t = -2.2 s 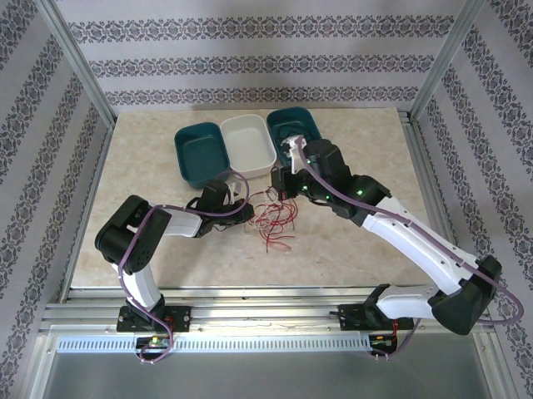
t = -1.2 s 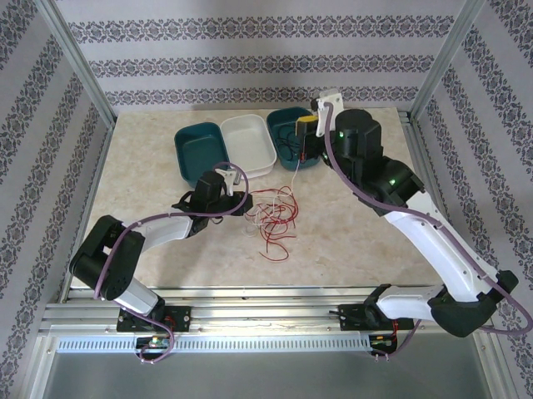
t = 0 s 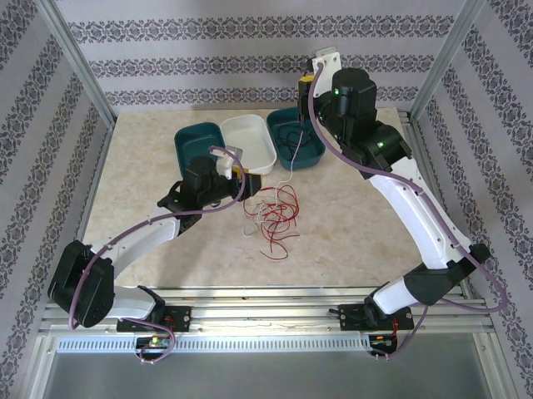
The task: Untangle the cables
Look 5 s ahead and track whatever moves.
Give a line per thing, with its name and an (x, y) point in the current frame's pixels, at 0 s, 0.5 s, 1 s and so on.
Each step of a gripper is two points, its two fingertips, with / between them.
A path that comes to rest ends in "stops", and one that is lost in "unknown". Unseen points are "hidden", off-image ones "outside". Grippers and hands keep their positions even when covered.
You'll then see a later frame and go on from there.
black cable: (301, 106) (299, 106) (296, 106) (293, 104) (291, 119) (292, 130) (292, 139) stops
white cable: (284, 175) (283, 177) (281, 192) (278, 216) stops
robot's left gripper: (248, 172)/(261, 177) (292, 170)/(302, 178) (277, 203)/(277, 203) (263, 196)/(279, 205) (240, 193)/(265, 201) (237, 194)/(263, 202) (237, 195)/(263, 203) (234, 196)/(261, 202) (231, 197)/(258, 201) (226, 198)/(253, 201) (222, 197)/(248, 198)
robot's right gripper: (304, 81)/(305, 80) (297, 86)/(298, 86) (307, 67)/(308, 67) (297, 83)/(297, 83) (284, 96)/(285, 96) (292, 116)/(293, 116) (296, 133)/(296, 134) (290, 140)/(292, 140) (285, 127)/(294, 129) (289, 125)/(301, 127) (296, 153)/(310, 153)

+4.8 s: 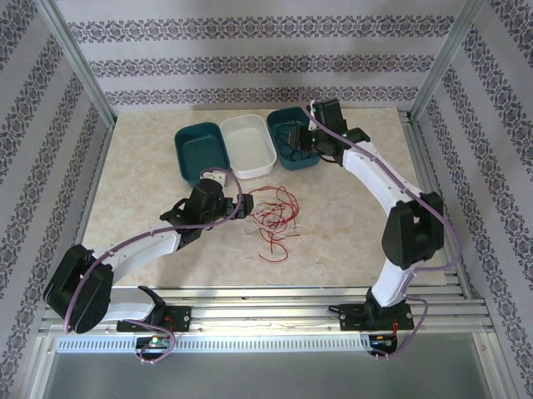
red cable: (280, 205) (280, 205) (280, 205) (280, 201) (280, 198) (282, 190) (285, 182) (288, 177) (291, 174) (291, 173) (286, 163)
red cable: (277, 214) (277, 214) (277, 214) (278, 213) (279, 213) (281, 209) (283, 205) stops
robot's left gripper: (221, 197)/(248, 198) (227, 201)/(250, 202) (243, 203)/(262, 204) (242, 207)/(262, 208) (245, 208)/(263, 209) (253, 211)/(263, 211) (255, 211)/(263, 211) (256, 210)/(262, 210) (256, 210)/(262, 210) (252, 192)/(265, 195) (264, 185)/(275, 194)
robot's right gripper: (294, 138)/(307, 139) (303, 176)/(316, 177) (297, 195)/(310, 196) (282, 198)/(293, 198) (286, 197)/(287, 197) (288, 177)/(288, 177) (292, 169)/(293, 169) (300, 161)/(301, 161) (305, 158)/(306, 158) (303, 160)/(304, 160) (300, 150)/(300, 150)

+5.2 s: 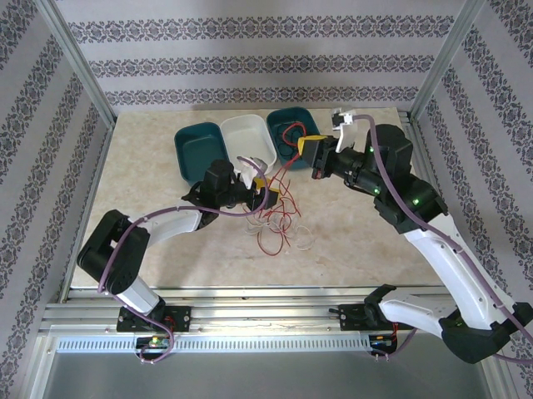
red cable: (284, 160) (277, 145) (268, 141) (254, 134) (246, 130) (247, 133) (251, 140) (254, 146) (254, 152) stops
red cable: (283, 204) (302, 207) stops
robot's left gripper: (269, 181)/(280, 192) (268, 187)/(279, 197) (250, 183)/(270, 196) (208, 196)/(236, 200) (186, 204)/(215, 202) (180, 207)/(210, 204) (179, 207)/(209, 204) (180, 207)/(209, 204) (181, 208)/(210, 205) (183, 207)/(212, 205) (187, 207)/(216, 205)
robot's right gripper: (299, 142)/(300, 142) (291, 123)/(292, 123) (280, 116)/(280, 116) (262, 104)/(262, 104) (251, 102)/(251, 102) (253, 109)/(253, 109) (262, 115)/(262, 115) (265, 121)/(265, 121) (256, 138)/(256, 138) (251, 147)/(251, 147) (244, 147)/(254, 143)

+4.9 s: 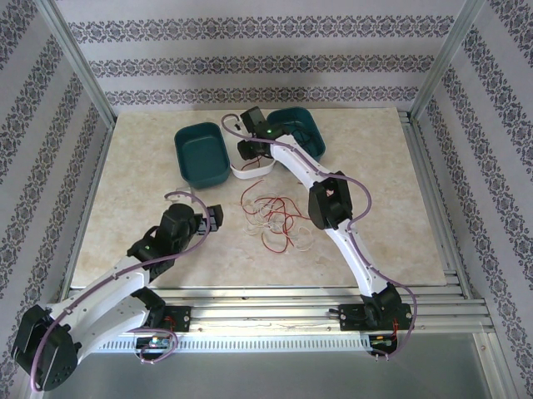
white cable: (279, 225) (279, 225) (279, 225) (279, 225) (279, 225) (279, 225) (281, 224) (286, 223) (292, 222) stops
red cable: (302, 207) (302, 207) (302, 207) (302, 207) (302, 207) (302, 207) (315, 197) (320, 182) (325, 167) (330, 156) (329, 154)
red cable: (269, 219) (269, 219) (269, 219) (269, 219) (269, 219) (269, 219) (271, 216) (274, 213) (277, 211) stops
robot's left gripper: (186, 208)/(215, 207) (196, 195)/(225, 194) (222, 183)/(249, 188) (233, 187)/(259, 191) (234, 187)/(260, 191) (233, 190)/(259, 194) (232, 192)/(258, 196) (244, 181)/(267, 191) (285, 184)/(296, 197) (315, 197)/(319, 203) (315, 180)/(315, 180)
robot's right gripper: (245, 151)/(254, 147) (252, 131)/(266, 128) (311, 167)/(325, 170) (335, 197)/(349, 202) (327, 203)/(339, 207) (329, 205)/(333, 206) (341, 190)/(341, 190) (354, 161)/(354, 161) (345, 152)/(345, 152) (341, 141)/(342, 141) (358, 141)/(358, 141)

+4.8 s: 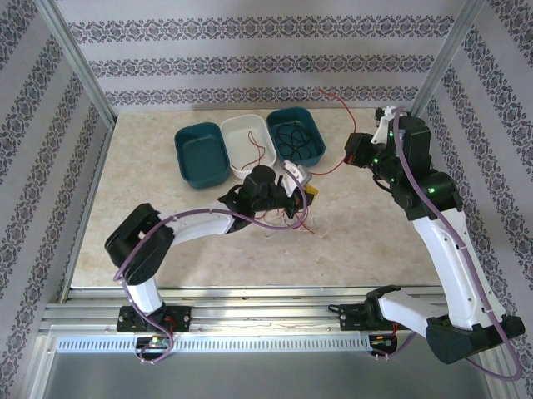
red cable: (332, 151) (325, 158) (308, 152) (327, 153) (347, 154) (346, 154) (317, 151) (285, 150) (270, 122) (264, 116) (259, 116)
robot's left gripper: (316, 192)/(316, 192) (316, 167)/(316, 167) (317, 154)/(317, 155) (327, 168)/(327, 168) (351, 171)/(351, 171) (355, 169)/(356, 169) (310, 146)/(310, 146) (272, 119)/(273, 119) (251, 93)/(251, 94) (242, 88)/(242, 88) (239, 92)/(239, 93)
robot's right gripper: (349, 139)/(350, 139) (338, 162)/(339, 162) (304, 171)/(305, 171) (327, 167)/(327, 168) (352, 171)/(353, 171) (358, 168)/(361, 169) (335, 156)/(351, 163) (337, 156)/(356, 165) (334, 158)/(360, 168) (338, 160)/(364, 170) (338, 160)/(365, 170)

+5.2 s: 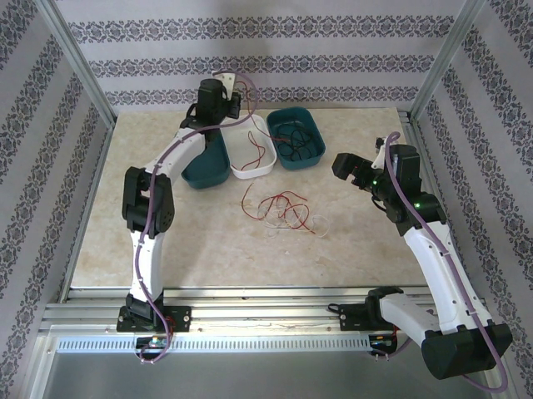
red cable: (257, 116) (248, 117) (241, 117) (236, 118) (251, 132) (256, 138) (256, 143) (253, 146) stops
robot's left gripper: (230, 93)/(231, 93) (217, 96)/(217, 96) (209, 96)/(209, 96) (208, 93)/(208, 93) (240, 113)/(240, 113) (255, 123)/(255, 123) (267, 132)/(267, 132) (257, 135)/(257, 135) (245, 139)/(255, 136) (231, 122)/(250, 118) (227, 119)/(249, 118)
robot's right gripper: (339, 160)/(365, 171) (338, 162)/(365, 173) (340, 162)/(367, 173) (339, 163)/(366, 174) (340, 165)/(367, 176) (341, 169)/(368, 180) stops

